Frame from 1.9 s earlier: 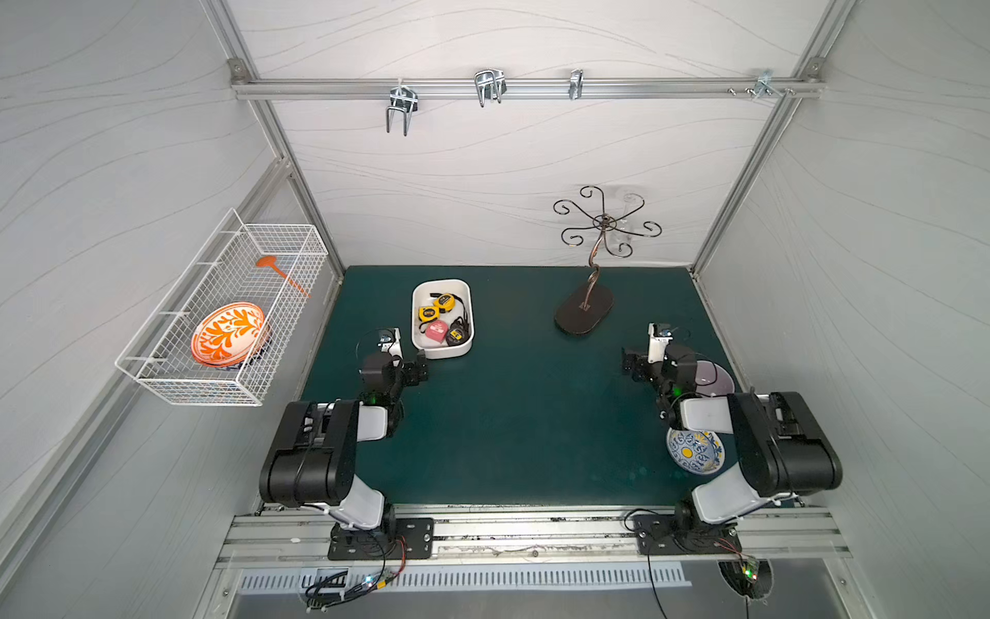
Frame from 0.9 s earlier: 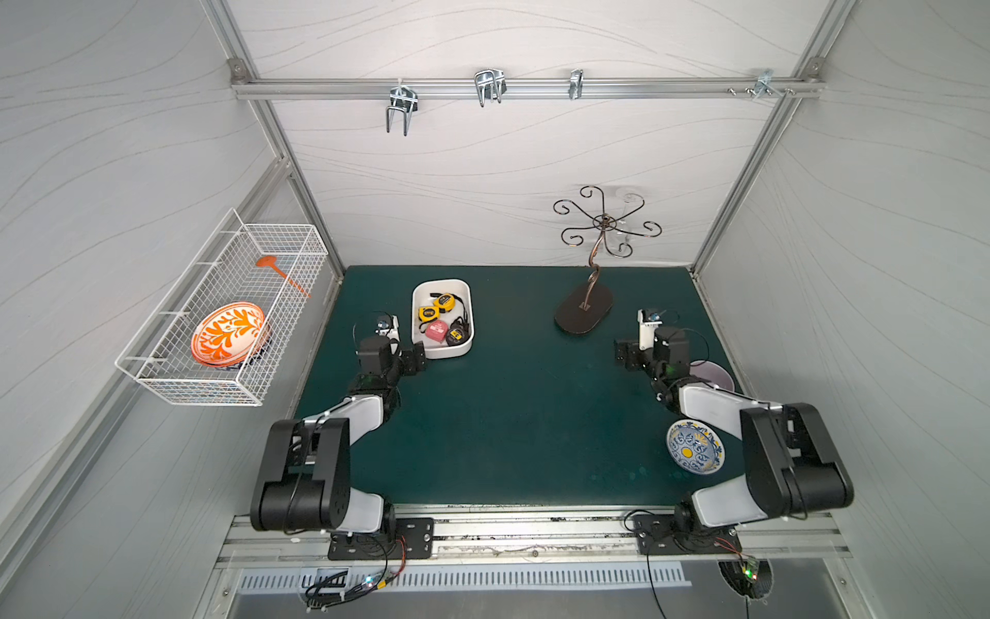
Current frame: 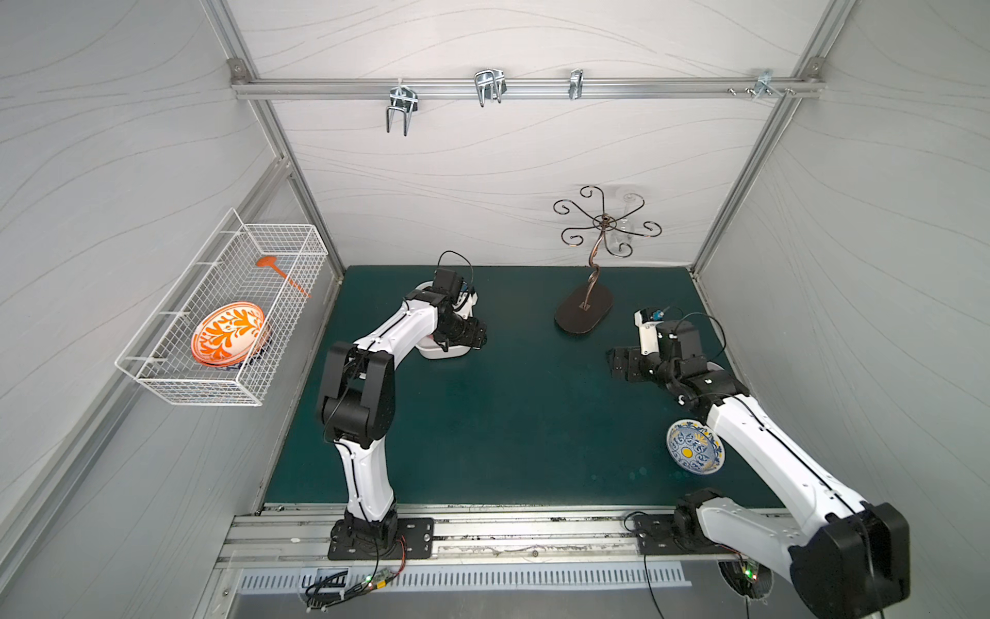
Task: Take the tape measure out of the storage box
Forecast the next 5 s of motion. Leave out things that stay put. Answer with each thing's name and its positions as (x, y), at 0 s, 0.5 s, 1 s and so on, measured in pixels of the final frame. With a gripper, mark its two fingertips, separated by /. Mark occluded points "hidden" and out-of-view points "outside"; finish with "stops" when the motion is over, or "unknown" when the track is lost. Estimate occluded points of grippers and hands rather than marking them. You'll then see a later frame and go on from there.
white storage box: (442, 319) (444, 323) (457, 348) (473, 371) (482, 384) stops
pink tape measure: hidden (439, 336) (450, 364) (464, 386) (474, 398) stops
left gripper: (473, 342)/(466, 340) (479, 350)/(471, 349) (494, 381)/(487, 379) (514, 406)/(506, 405) (529, 384)/(520, 397) (507, 359)/(476, 359) (500, 362)/(470, 359) (494, 365)/(466, 361) (490, 367)/(467, 363) (489, 367)/(467, 364) (493, 345)/(470, 345)
right gripper: (608, 356)/(608, 373) (609, 359)/(609, 376) (611, 362)/(611, 379) (605, 367)/(606, 385) (598, 368)/(600, 386) (596, 365)/(597, 384) (599, 369)/(601, 388) (600, 371)/(602, 388) (599, 371)/(601, 388) (600, 371)/(602, 388) (591, 378)/(595, 397)

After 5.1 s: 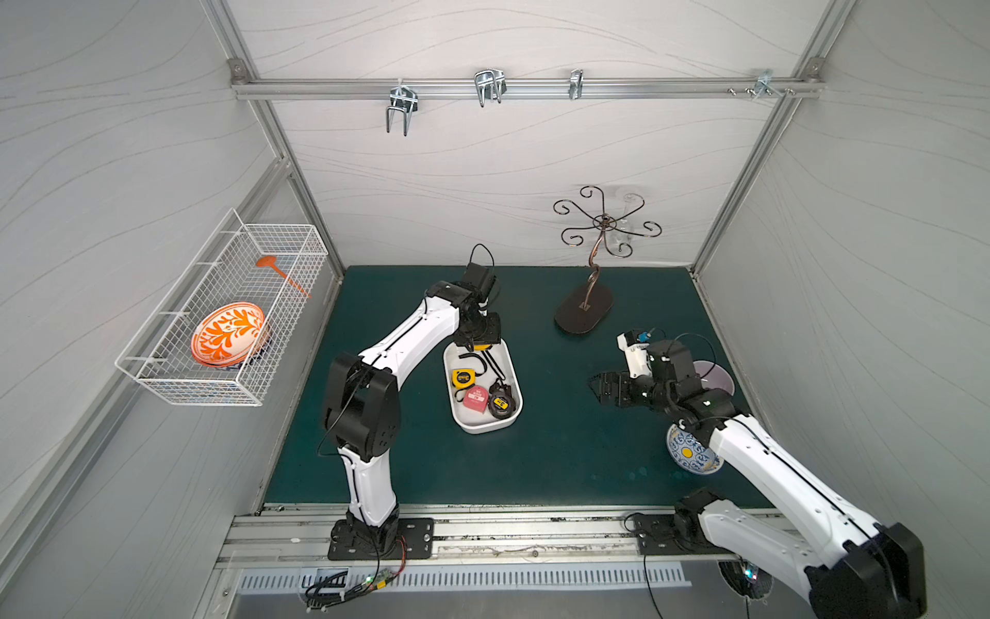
yellow tape measure: (481, 342) (503, 342) (537, 346) (559, 350) (567, 350) (574, 359) (584, 355) (607, 353) (604, 368) stops
left gripper: (493, 342)/(470, 342) (512, 335)/(493, 349) (544, 337)/(530, 354) (563, 340)/(551, 359) (569, 340)/(558, 359) (576, 349)/(564, 367) (579, 340)/(555, 372) (531, 329)/(510, 353) (518, 349)/(488, 372) (510, 357)/(479, 379) (509, 377)/(478, 389)
right gripper: (589, 379)/(594, 398) (560, 382)/(577, 406) (563, 374)/(580, 403) (562, 364)/(576, 392) (564, 358)/(575, 386) (573, 354)/(579, 374) (583, 352)/(585, 367) (610, 349)/(606, 363) (607, 363)/(605, 377) (604, 363)/(610, 383) (606, 361)/(615, 385)

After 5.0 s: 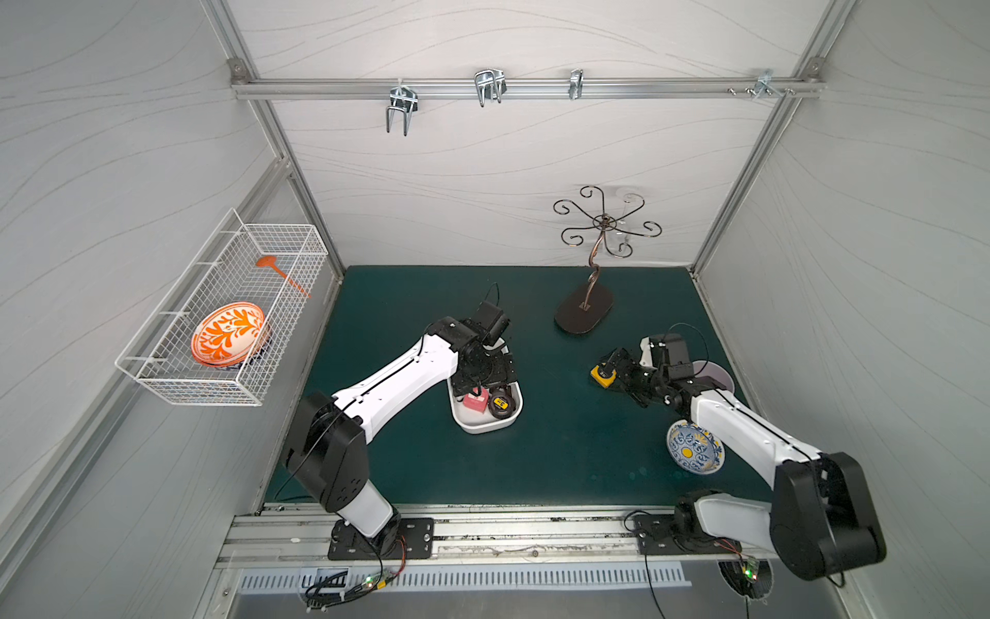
black tape measure: (501, 404) (501, 404) (501, 404) (501, 404) (501, 404) (503, 404) (504, 404) (502, 404) (500, 390) (502, 385) (520, 353)
left gripper: (509, 379)/(478, 390) (515, 387)/(483, 401) (523, 385)/(489, 409) (518, 387)/(487, 408) (515, 384)/(486, 406) (518, 389)/(489, 410) (517, 394)/(491, 411) (513, 395)/(491, 410) (509, 381)/(489, 396) (512, 376)/(491, 391) (527, 344)/(511, 361)
right gripper: (606, 361)/(616, 385) (616, 365)/(620, 387) (620, 368)/(625, 388) (626, 370)/(633, 388) (627, 370)/(633, 388) (630, 370)/(636, 388) (630, 370)/(636, 388) (630, 370)/(636, 388) (623, 370)/(628, 390) (585, 381)/(600, 402) (566, 370)/(583, 391)

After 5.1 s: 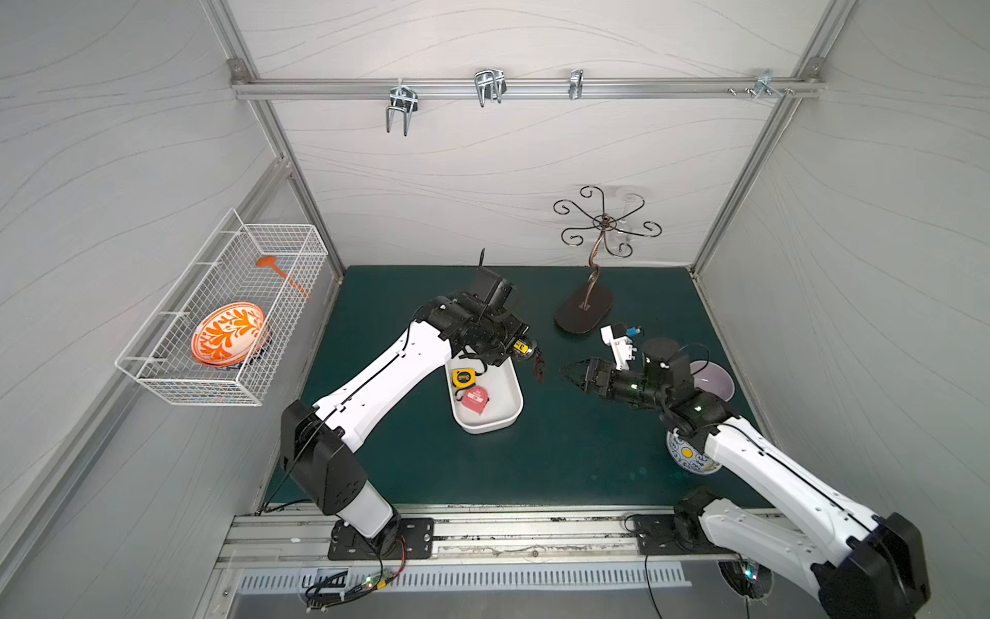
black tape measure: (523, 348) (536, 349) (544, 350) (544, 350) (567, 349) (562, 353) (562, 361) stops
left gripper: (529, 339)/(514, 356) (541, 339)/(526, 357) (549, 339)/(535, 357) (551, 336)/(535, 359) (532, 333)/(503, 360) (517, 349)/(485, 371) (506, 355)/(473, 377) (507, 369)/(471, 383) (512, 385)/(475, 388) (506, 397)/(469, 391) (499, 403)/(464, 393)
right gripper: (565, 368)/(582, 388) (552, 356)/(564, 375) (546, 347)/(550, 361) (546, 347)/(549, 361) (570, 344)/(570, 358) (566, 347)/(565, 361) (566, 352)/(566, 369) (568, 350)/(573, 373) (585, 357)/(593, 380) (599, 362)/(608, 385) (604, 356)/(614, 381)

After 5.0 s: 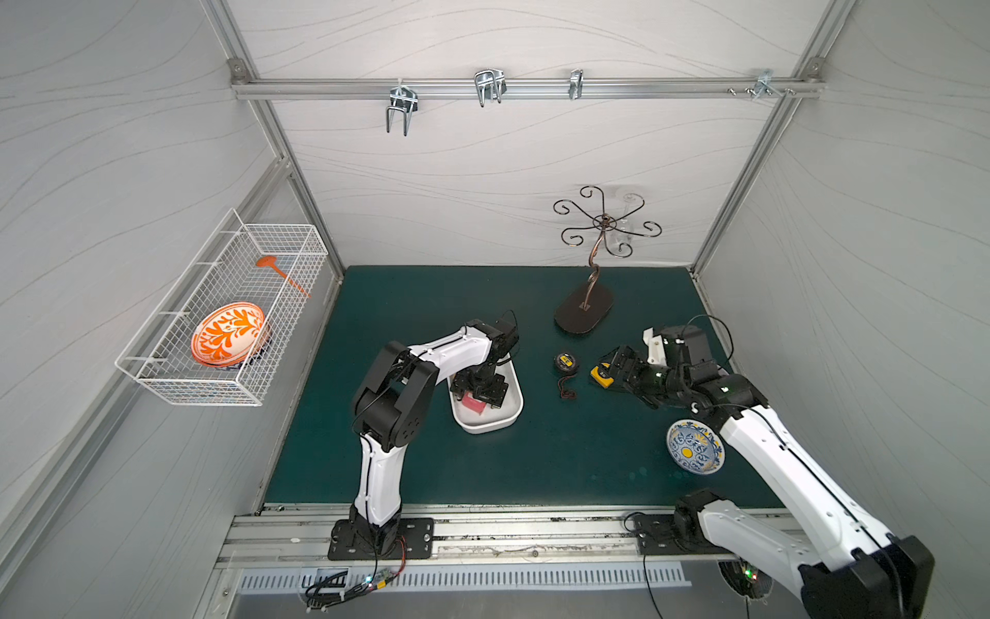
pink tape measure: (475, 399) (480, 401) (484, 393) (501, 365) (524, 349) (555, 346) (562, 349) (564, 350) (581, 373) (596, 412) (597, 426)
left gripper: (498, 404)/(464, 393) (493, 402)/(467, 395) (498, 394)/(472, 389) (514, 362)/(488, 363) (533, 340)/(512, 353) (561, 335)/(544, 352) (566, 337)/(549, 355) (566, 333)/(546, 356) (551, 327)/(519, 360) (530, 340)/(493, 363) (523, 350)/(484, 369)
right gripper: (605, 356)/(614, 381) (606, 354)/(616, 379) (605, 358)/(614, 382) (591, 363)/(603, 386) (566, 366)/(581, 386) (558, 359)/(572, 380) (561, 345)/(568, 368) (564, 346)/(568, 364) (580, 370)/(585, 386) (597, 407)/(601, 422) (599, 421)/(603, 436)

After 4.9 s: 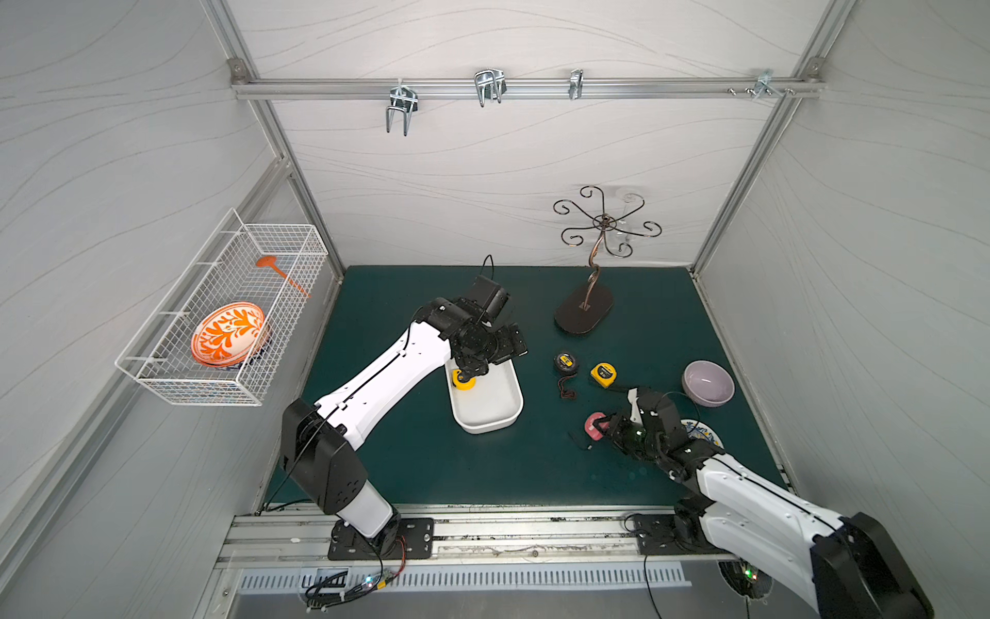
yellow tape measure: (463, 378) (463, 378) (463, 378) (463, 378) (463, 378) (463, 378) hidden (465, 380) (469, 366) (498, 346) (538, 356)
left gripper: (524, 348)/(486, 368) (520, 354)/(478, 371) (512, 368)/(470, 378) (500, 361)/(461, 382) (480, 371)/(455, 384) (478, 381)/(453, 384) (476, 385)/(453, 385) (477, 381)/(454, 382) (478, 368)/(457, 371) (505, 339)/(488, 358) (545, 344)/(526, 365)
right gripper: (599, 421)/(602, 435) (600, 421)/(605, 439) (605, 415)/(616, 438) (608, 399)/(622, 422) (613, 392)/(630, 416) (613, 392)/(630, 416) (613, 392)/(630, 416) (615, 393)/(631, 417) (613, 392)/(628, 415) (597, 384)/(611, 407) (573, 371)/(589, 394)

